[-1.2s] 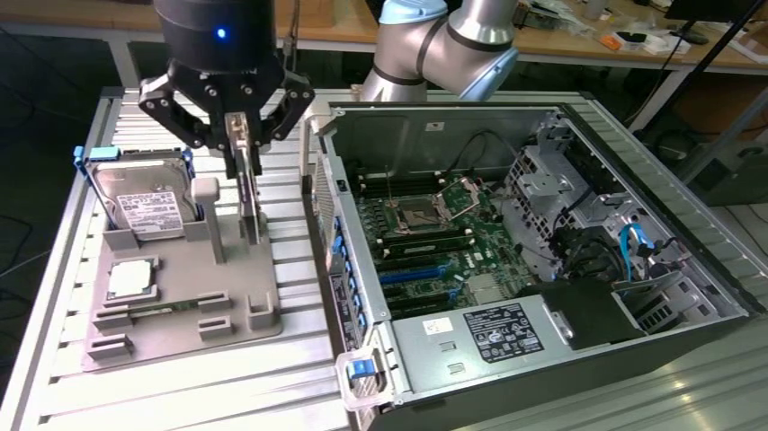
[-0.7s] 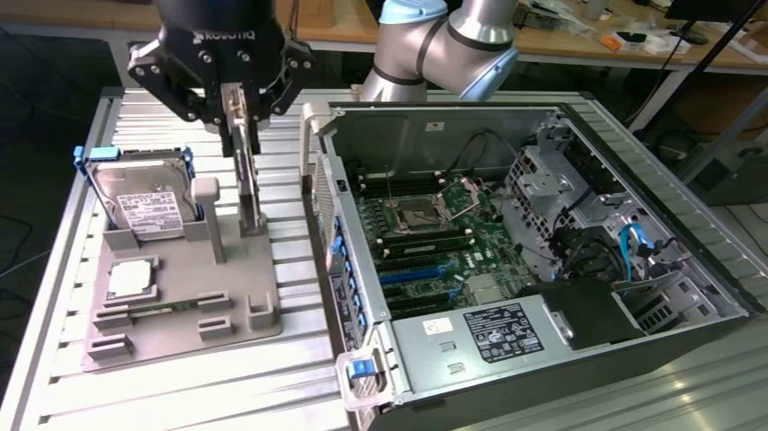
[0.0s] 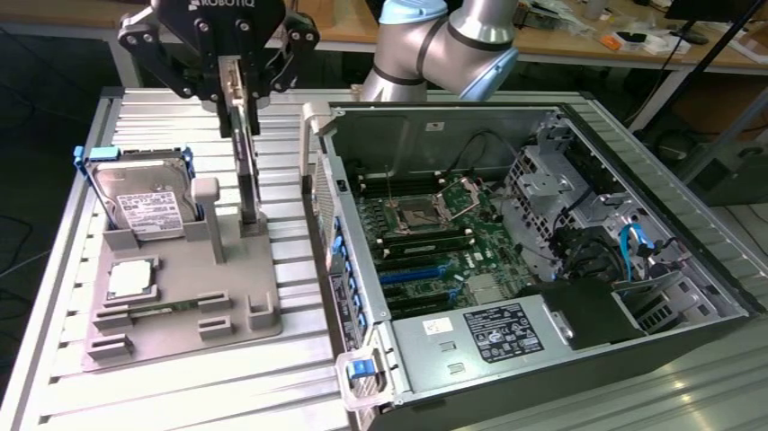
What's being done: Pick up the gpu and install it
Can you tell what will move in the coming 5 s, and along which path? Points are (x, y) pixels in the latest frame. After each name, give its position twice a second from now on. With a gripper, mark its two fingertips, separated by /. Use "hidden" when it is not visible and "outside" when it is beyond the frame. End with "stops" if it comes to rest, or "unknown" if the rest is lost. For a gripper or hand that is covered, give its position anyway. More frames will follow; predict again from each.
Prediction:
graphics card: (241, 140) (257, 133) (275, 131) (296, 131) (318, 131) (342, 131) (362, 131) (380, 130) (394, 130) (408, 129) (420, 129)
gripper: (253, 127)/(232, 129) (266, 124)/(245, 125) (281, 122)/(261, 124) (304, 121)/(284, 123) (325, 121)/(306, 122) (347, 120)/(328, 122) (368, 120)/(350, 122) (385, 119)/(367, 121) (399, 119)/(382, 120) (415, 118)/(398, 119) (427, 118)/(411, 119)

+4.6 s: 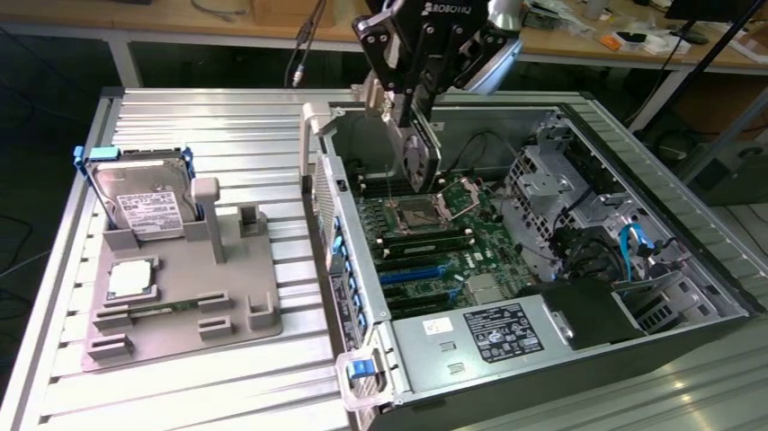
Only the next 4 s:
graphics card: (410, 129) (422, 129) (434, 129) (446, 128) (458, 127) (476, 127) (485, 126) stops
gripper: (417, 118)/(401, 119) (429, 118)/(413, 119) (442, 118)/(426, 119) (456, 117)/(441, 118) (469, 117)/(454, 118) (484, 117)/(469, 118) (495, 117)/(480, 118) stops

